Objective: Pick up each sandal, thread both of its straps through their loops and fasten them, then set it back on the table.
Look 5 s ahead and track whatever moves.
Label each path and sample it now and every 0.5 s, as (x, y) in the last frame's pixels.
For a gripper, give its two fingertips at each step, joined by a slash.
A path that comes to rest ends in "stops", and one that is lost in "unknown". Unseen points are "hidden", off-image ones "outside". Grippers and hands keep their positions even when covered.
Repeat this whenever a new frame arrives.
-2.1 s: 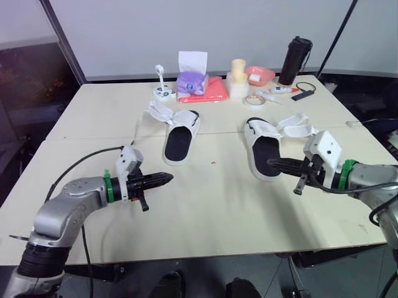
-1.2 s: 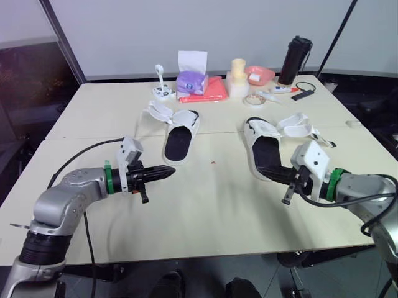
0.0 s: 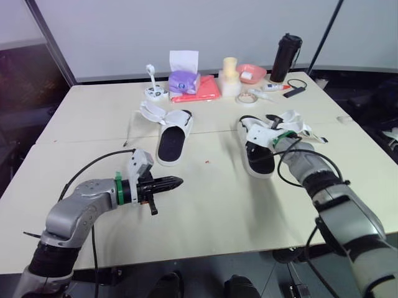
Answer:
white sandal with black insole: (257, 145) (254, 144) (248, 152) (238, 196) (232, 210) (231, 212) (233, 213) stops
left gripper: (183, 180)/(183, 181) (182, 183)/(182, 184) (182, 180)/(182, 181) (180, 173)/(180, 174) (182, 174)/(182, 176) (188, 186)/(188, 188) (198, 198)/(198, 199) (210, 207)/(210, 209) stops
right gripper: (249, 137)/(257, 126) (250, 132)/(253, 128) (243, 135)/(244, 131) (223, 181)/(220, 178) (216, 202)/(214, 199) (229, 210)/(227, 189) (235, 198)/(240, 174) (229, 169)/(246, 158) (220, 166)/(224, 166) (216, 142)/(218, 143) (224, 134)/(226, 135)

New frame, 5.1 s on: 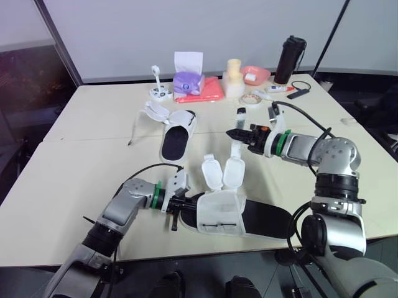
white sandal with black insole: (235, 212) (235, 214) (236, 217) (237, 218) (237, 213) (235, 203) (234, 199) stops
right gripper: (226, 132)/(228, 133) (222, 176)/(223, 175) (230, 238)/(228, 215) (242, 274)/(238, 233) (235, 271)/(238, 238) (222, 251)/(231, 227) (224, 242)/(231, 225) (227, 220)/(232, 209) (230, 198)/(232, 194) (230, 189)/(232, 188) (229, 190)/(231, 189)

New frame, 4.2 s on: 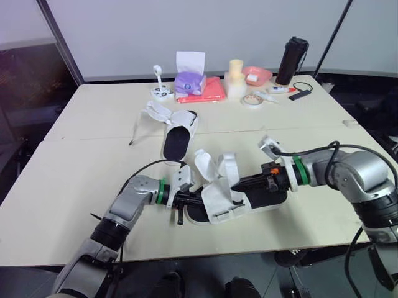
right gripper: (231, 189)/(233, 188) (230, 190)/(231, 188) (229, 191)/(230, 189) (228, 192)/(230, 190) (228, 194)/(230, 192) (229, 196)/(231, 194) (231, 202)/(233, 201) (234, 215)/(236, 208) (255, 226)/(253, 202) (248, 238)/(252, 214) (233, 238)/(243, 215)

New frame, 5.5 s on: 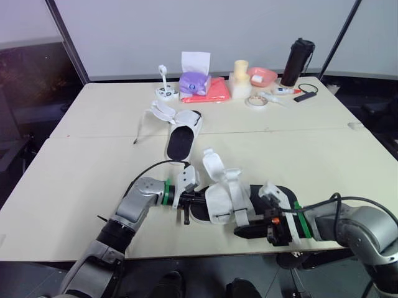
white sandal with black insole: (241, 202) (241, 201) (241, 200) (239, 194) (238, 191) (237, 191) (238, 199) (240, 204) stops
right gripper: (234, 232)/(241, 222) (252, 283)/(252, 279) (244, 233)/(246, 230) (229, 193)/(232, 180) (231, 183)/(234, 163) (250, 190)/(249, 169) (255, 204)/(255, 180) (248, 185)/(256, 170) (240, 169)/(250, 162) (235, 170)/(241, 166) (230, 170)/(233, 169)

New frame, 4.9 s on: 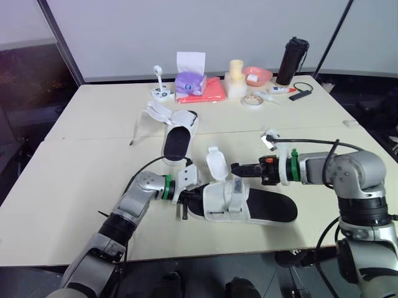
right gripper: (231, 171)/(233, 170) (228, 165)/(230, 164) (224, 159)/(227, 159) (229, 164)/(231, 163) (232, 176)/(238, 170) (235, 169)/(244, 160) (231, 158)/(239, 152) (214, 163)/(220, 161) (197, 163)/(203, 162) (191, 164)/(194, 162) (189, 152)/(192, 152)

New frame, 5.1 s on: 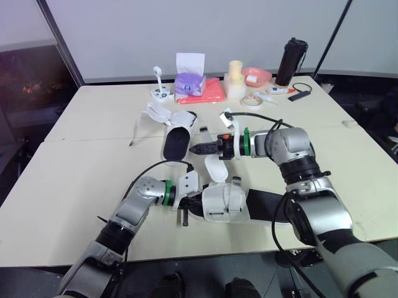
white sandal with black insole: (239, 204) (239, 204) (242, 210) (245, 224) (246, 228) (248, 227) (251, 227) (252, 216) (252, 201) stops
left gripper: (218, 205)/(218, 207) (218, 205)/(218, 207) (219, 205)/(219, 207) (218, 208)/(218, 210) (217, 210)/(217, 211) (217, 210)/(217, 212) (222, 209)/(222, 211) (227, 206)/(227, 207) (231, 202)/(231, 204) stops
right gripper: (189, 150)/(192, 150) (190, 140)/(193, 140) (208, 151)/(210, 152) (196, 201)/(198, 200) (203, 253)/(198, 230) (238, 280)/(230, 255) (254, 260)/(253, 228) (248, 232)/(257, 205) (240, 209)/(252, 193) (258, 230)/(268, 207) (250, 242)/(262, 217)

